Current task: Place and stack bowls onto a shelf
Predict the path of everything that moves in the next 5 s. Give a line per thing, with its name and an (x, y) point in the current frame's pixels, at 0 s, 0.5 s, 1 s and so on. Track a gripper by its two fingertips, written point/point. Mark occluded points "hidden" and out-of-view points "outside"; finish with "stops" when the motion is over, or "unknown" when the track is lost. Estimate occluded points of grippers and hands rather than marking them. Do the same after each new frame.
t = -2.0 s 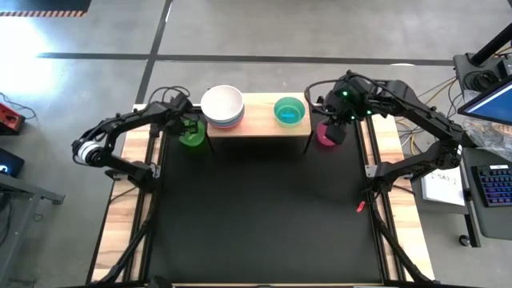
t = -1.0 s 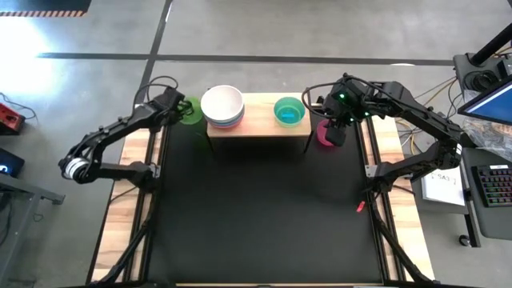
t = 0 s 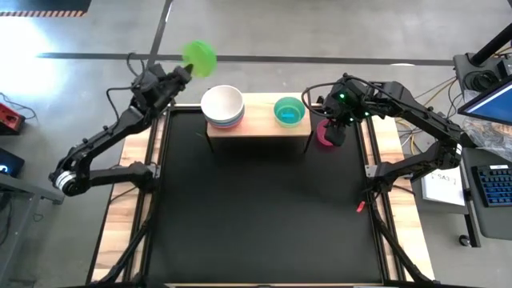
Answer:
green translucent bowl: (199, 59) (223, 96) (247, 133) (267, 168) (274, 189) (282, 191) (281, 195) (279, 196) (278, 194) (280, 191) (288, 177)
left gripper: (192, 66)/(189, 66) (216, 94)/(213, 94) (241, 122)/(238, 123) (265, 154)/(262, 154) (276, 175)/(273, 174) (286, 177)/(282, 175) (288, 180)/(285, 179) (291, 182)/(288, 180) (293, 179)/(285, 180) (295, 174)/(278, 178) (285, 168)/(267, 173)
right gripper: (323, 124)/(332, 137) (316, 134)/(322, 148) (308, 145)/(312, 160) (304, 164)/(308, 181) (298, 176)/(302, 191) (294, 180)/(300, 194) (293, 191)/(300, 203) (290, 200)/(296, 206) (289, 202)/(293, 205) (292, 200)/(296, 203) (299, 186)/(303, 188)

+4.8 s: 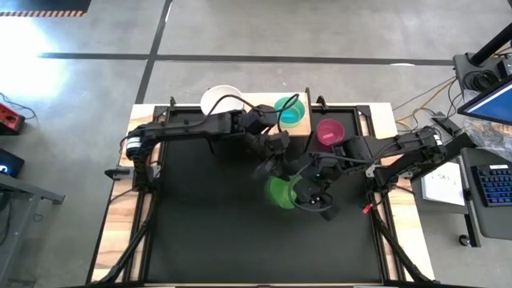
green translucent bowl: (285, 190) (293, 157) (295, 98) (289, 103) (289, 106) (289, 109) stops
left gripper: (293, 171)/(274, 177) (273, 162)/(256, 166) (262, 162)/(244, 166) (259, 164)/(242, 168) (258, 164)/(240, 168) (257, 164)/(239, 168) (253, 167)/(235, 171) (245, 174)/(227, 177) (239, 176)/(221, 179) (237, 172)/(219, 176) (237, 172)/(218, 175)
right gripper: (297, 199)/(300, 202) (303, 166)/(306, 169) (304, 110)/(307, 112) (297, 113)/(301, 116) (298, 112)/(301, 118) (299, 112)/(302, 120) (302, 115)/(307, 125) (310, 125)/(318, 136) (316, 132)/(325, 143) stops

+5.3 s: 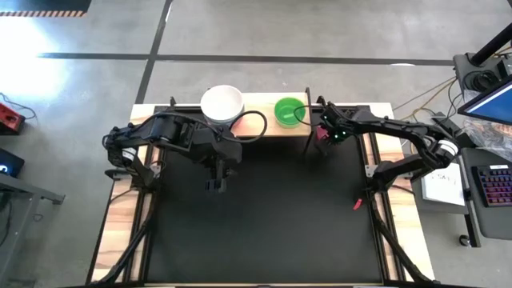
pink translucent bowl: (330, 132) (331, 132) (341, 137) (346, 130) (337, 98) (313, 99) (294, 105) (290, 109) (288, 113) stops
left gripper: (237, 172)/(218, 175) (236, 172)/(218, 175) (235, 172)/(217, 175) (235, 172)/(217, 175) (235, 172)/(217, 175) (235, 172)/(217, 175) (235, 172)/(217, 175) (235, 172)/(217, 175) (231, 167)/(214, 171) (212, 160)/(200, 166) (205, 161)/(197, 168)
right gripper: (318, 131)/(326, 142) (322, 136)/(326, 142) (333, 143)/(330, 146) (338, 138)/(336, 141) (332, 108)/(330, 111) (311, 109)/(310, 113) (294, 115)/(294, 120) (289, 116)/(292, 123) (292, 114)/(297, 126) (303, 116)/(305, 129) (308, 125)/(309, 136)

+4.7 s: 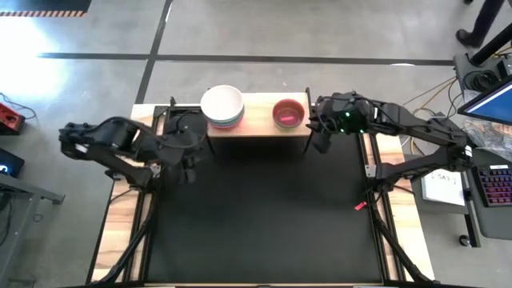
left gripper: (202, 158)/(191, 165) (207, 163)/(200, 171) (211, 169)/(210, 176) (214, 173)/(215, 181) (215, 175)/(216, 183) (217, 176)/(218, 184) (216, 172)/(217, 181) (208, 164)/(208, 172) (196, 155)/(195, 161) (192, 154)/(191, 160) (191, 154)/(190, 159)
right gripper: (309, 118)/(310, 130) (308, 131)/(309, 140) (308, 143)/(308, 150) (309, 153)/(309, 158) (311, 154)/(310, 159) (311, 154)/(310, 159) (312, 152)/(312, 157) (320, 145)/(319, 151) (335, 138)/(333, 143) (344, 136)/(342, 141) (344, 135)/(343, 140)

